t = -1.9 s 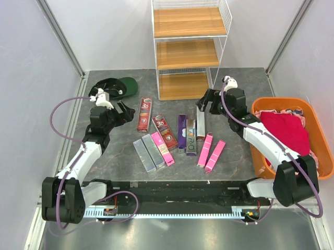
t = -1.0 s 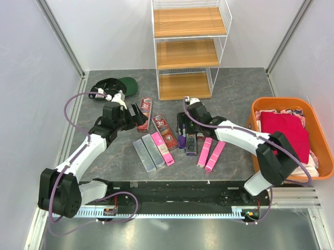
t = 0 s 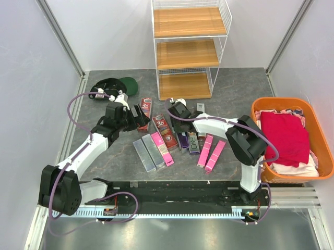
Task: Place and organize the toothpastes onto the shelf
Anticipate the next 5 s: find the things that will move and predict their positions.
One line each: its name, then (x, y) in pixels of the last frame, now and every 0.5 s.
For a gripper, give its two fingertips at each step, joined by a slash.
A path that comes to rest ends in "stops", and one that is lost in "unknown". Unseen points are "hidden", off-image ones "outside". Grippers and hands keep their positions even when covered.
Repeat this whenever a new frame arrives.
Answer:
purple toothpaste box: (181, 132) (176, 118) (171, 122) (169, 127) (164, 125) (158, 120) (152, 116) (152, 116) (155, 110) (159, 103) (167, 78)
robot's left gripper: (136, 124)/(149, 120) (145, 119)/(156, 119) (155, 115)/(161, 120) (160, 112)/(162, 115) (158, 110)/(158, 111) (143, 104)/(143, 104) (141, 104)/(141, 104) (141, 104)/(141, 104) (141, 105)/(140, 103) (132, 104)/(134, 102) (119, 108)/(128, 104)
robot's right gripper: (175, 130)/(182, 128) (171, 108)/(177, 108) (163, 121)/(165, 120) (159, 127)/(160, 125) (158, 124)/(162, 122) (173, 117)/(180, 114) (169, 126)/(175, 124) (165, 127)/(168, 126) (166, 126)/(168, 126) (170, 120)/(173, 119) (180, 86)/(184, 86)

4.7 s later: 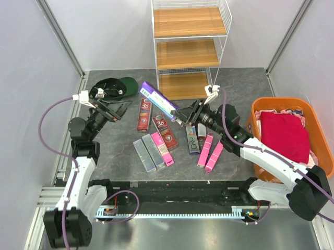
purple toothpaste box: (160, 102) (170, 68) (180, 34) (177, 25) (169, 17) (163, 18) (160, 19) stops
robot's left gripper: (124, 102)/(130, 100) (119, 110)/(129, 106) (120, 114)/(130, 109) (120, 115)/(130, 110) (121, 117)/(130, 112) (121, 118)/(130, 113) (121, 118)/(130, 114) (122, 119)/(131, 115) (130, 123)/(140, 119) (153, 126)/(163, 123) (175, 124)/(187, 122)
robot's right gripper: (172, 112)/(175, 111) (185, 72)/(189, 73) (192, 46)/(195, 49) (185, 38)/(188, 42) (172, 29)/(174, 34) (167, 17)/(172, 28) (165, 23)/(171, 33) (184, 41)/(193, 48) (189, 77)/(201, 82) (196, 116)/(208, 119) (201, 122)/(214, 125)

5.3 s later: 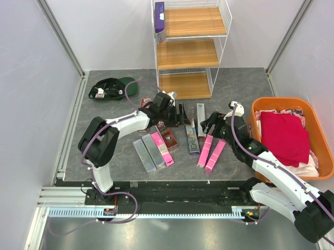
purple and silver toothpaste box: (192, 136) (192, 136) (192, 136) (189, 135) (178, 130) (161, 125) (150, 124) (145, 123) stops
robot's left gripper: (179, 126)/(190, 124) (187, 130)/(199, 129) (187, 129)/(197, 130) (186, 130)/(194, 131) (178, 118)/(186, 118) (155, 117)/(161, 115) (141, 120)/(143, 115) (140, 119)/(142, 114) stops
robot's right gripper: (202, 123)/(215, 126) (203, 124)/(216, 126) (203, 124)/(217, 127) (203, 124)/(217, 126) (202, 117)/(216, 119) (194, 120)/(207, 120) (170, 137)/(183, 133) (153, 144)/(165, 138) (150, 140)/(159, 136) (152, 138)/(164, 134) (151, 137)/(157, 134)

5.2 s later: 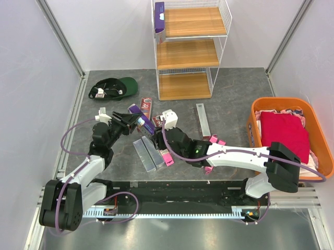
purple and silver toothpaste box: (143, 123) (150, 117) (155, 104) (158, 77) (169, 24) (180, 8) (177, 12) (173, 16) (170, 17) stops
robot's left gripper: (140, 118)/(140, 113) (137, 112)/(142, 103) (121, 113)/(131, 104) (123, 117)/(133, 108) (125, 117)/(135, 108) (127, 118)/(138, 110) (129, 117)/(139, 109) (131, 118)/(140, 109) (131, 118)/(140, 109) (131, 118)/(140, 109) (137, 122)/(145, 113)
robot's right gripper: (151, 137)/(157, 134) (157, 129)/(163, 127) (169, 117)/(174, 116) (167, 95)/(172, 94) (174, 35)/(178, 36) (182, 18)/(185, 23) (179, 20)/(181, 25) (175, 19)/(179, 28) (173, 21)/(181, 30) (166, 43)/(180, 47) (183, 83)/(199, 85)

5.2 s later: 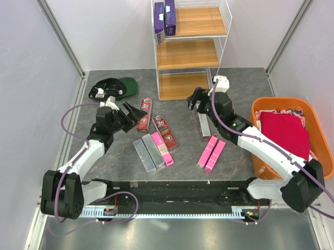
red and silver toothpaste box: (203, 122) (203, 122) (203, 122) (196, 120) (184, 118) (171, 115) (160, 116) (158, 119) (156, 121) stops
robot's left gripper: (138, 122)/(146, 113) (140, 120)/(148, 112) (141, 120)/(149, 112) (141, 120)/(149, 112) (144, 119)/(151, 111) (153, 112)/(156, 107) (162, 111)/(163, 108) (162, 110)/(162, 109) (158, 116)/(157, 114) (156, 114)/(155, 112) (155, 114)/(155, 112)
robot's right gripper: (189, 98)/(204, 99) (195, 118)/(212, 119) (198, 124)/(211, 125) (200, 130)/(208, 130) (193, 131)/(199, 130) (175, 126)/(179, 125) (163, 125)/(166, 125) (163, 126)/(168, 126) (164, 131)/(171, 129) (165, 134)/(173, 134) (163, 134)/(167, 134)

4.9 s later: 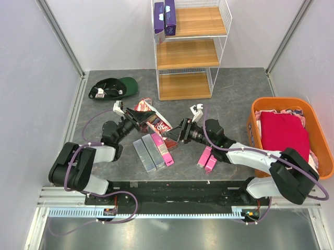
red and silver toothpaste box: (154, 120) (155, 120) (161, 115) (171, 104) (172, 82) (175, 36) (185, 9) (192, 8) (186, 13) (183, 16) (182, 18)
robot's left gripper: (155, 114)/(155, 112) (156, 117)/(154, 110) (152, 112)/(153, 106) (131, 110)/(140, 104) (128, 115)/(139, 107) (129, 115)/(141, 108) stops
robot's right gripper: (163, 134)/(169, 134) (164, 134)/(167, 134) (167, 129)/(171, 129) (182, 120)/(186, 121) (181, 99)/(185, 99) (182, 50)/(188, 52) (184, 18)/(191, 22) (194, 19)/(199, 25) (188, 20)/(190, 26) (184, 21)/(187, 30) (182, 22)/(189, 35)

